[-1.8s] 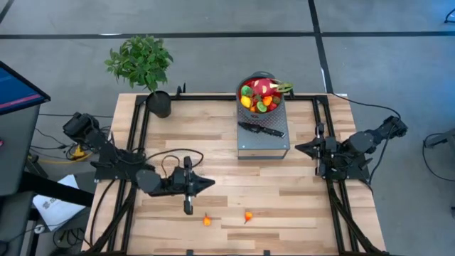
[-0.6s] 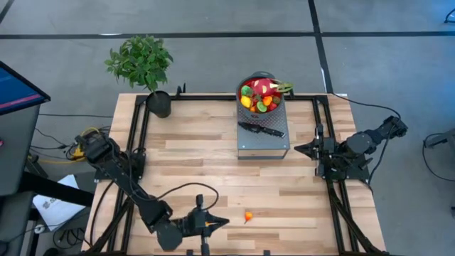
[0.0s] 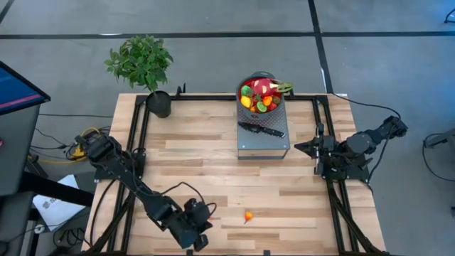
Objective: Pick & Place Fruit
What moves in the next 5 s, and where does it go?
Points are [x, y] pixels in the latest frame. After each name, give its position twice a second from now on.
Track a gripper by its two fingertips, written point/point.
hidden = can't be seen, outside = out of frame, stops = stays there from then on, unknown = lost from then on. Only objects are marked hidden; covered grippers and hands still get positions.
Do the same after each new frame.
robot's left gripper: [212, 227]/[212, 227] [212, 227]/[212, 227] [213, 225]/[213, 225] [218, 218]/[218, 218] [215, 215]/[219, 222] [203, 225]/[211, 234] [200, 223]/[210, 229] [203, 218]/[214, 223] [202, 220]/[213, 224] [205, 219]/[212, 221] [207, 217]/[212, 219]

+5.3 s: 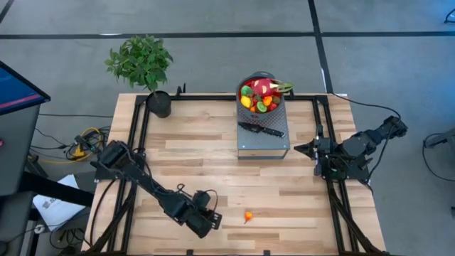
small yellow-orange pepper: hidden [224, 174] [233, 131] [233, 114] [242, 108] [250, 102] [252, 101] [252, 102] [251, 107] stops
robot's left gripper: [209, 215]/[214, 217] [223, 176]/[228, 179] [234, 130]/[237, 134] [233, 113]/[237, 117] [246, 97]/[249, 100] [252, 99]/[255, 104] [253, 101]/[256, 106] [251, 98]/[256, 104] [250, 93]/[258, 103] [252, 97]/[256, 103] [254, 101]/[256, 104]

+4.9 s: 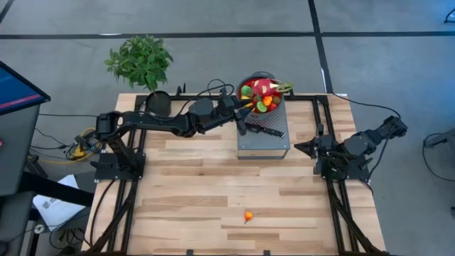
robot's left gripper: [254, 100]/[256, 104] [252, 127]/[253, 131] [246, 166]/[247, 170] [267, 188]/[268, 192] [269, 210]/[270, 216] [231, 179]/[231, 179] [209, 165]/[209, 165] [201, 159]/[201, 159] stops
robot's right gripper: [294, 145]/[294, 145] [294, 146]/[294, 146] [294, 146]/[294, 146] [294, 147]/[294, 147] [294, 158]/[294, 158] [283, 174]/[283, 174] [258, 185]/[258, 185] [251, 205]/[251, 205] [248, 210]/[248, 206] [244, 211]/[252, 202] [240, 215]/[249, 211]

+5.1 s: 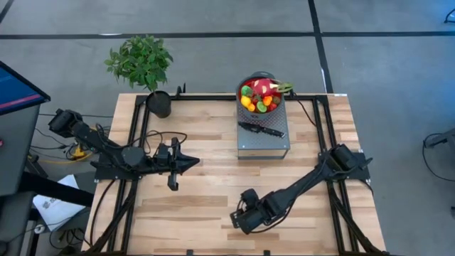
robot's right gripper: [239, 216]/[248, 212] [245, 216]/[252, 213] [247, 200]/[252, 194] [238, 199]/[238, 193] [236, 198]/[235, 192] [245, 218]/[239, 207] [249, 223]/[243, 211] [251, 228]/[246, 216] [250, 228]/[246, 221] [247, 223]/[245, 219] [247, 203]/[245, 198]

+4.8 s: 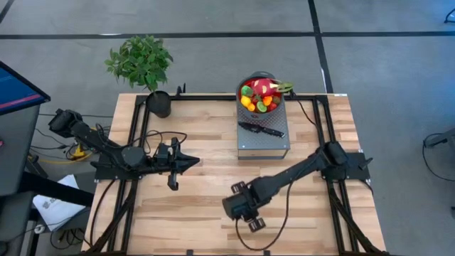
robot's left gripper: [200, 160]/[200, 160] [200, 160]/[200, 160] [200, 160]/[200, 160] [200, 160]/[200, 160] [200, 160]/[200, 160] [200, 160]/[200, 160] [199, 159]/[199, 159] [194, 151]/[194, 152] [190, 148]/[190, 148] [189, 140]/[189, 140] [183, 136]/[183, 136]
robot's right gripper: [244, 216]/[242, 211] [253, 161]/[252, 157] [265, 93]/[266, 89] [256, 95]/[257, 92] [258, 92]/[260, 82] [263, 110]/[263, 108] [255, 131]/[255, 131] [260, 142]/[260, 142] [271, 143]/[271, 143] [277, 148]/[277, 148] [293, 140]/[293, 140]

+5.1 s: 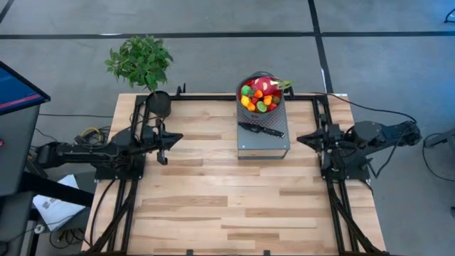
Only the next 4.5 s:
robot's right gripper: [296, 139]/[296, 139] [302, 138]/[302, 138] [315, 133]/[315, 133] [312, 140]/[312, 140] [293, 155]/[293, 155] [290, 153]/[290, 153] [286, 152]/[286, 152] [285, 152]/[285, 152] [285, 148]/[285, 148] [285, 148]/[285, 148]

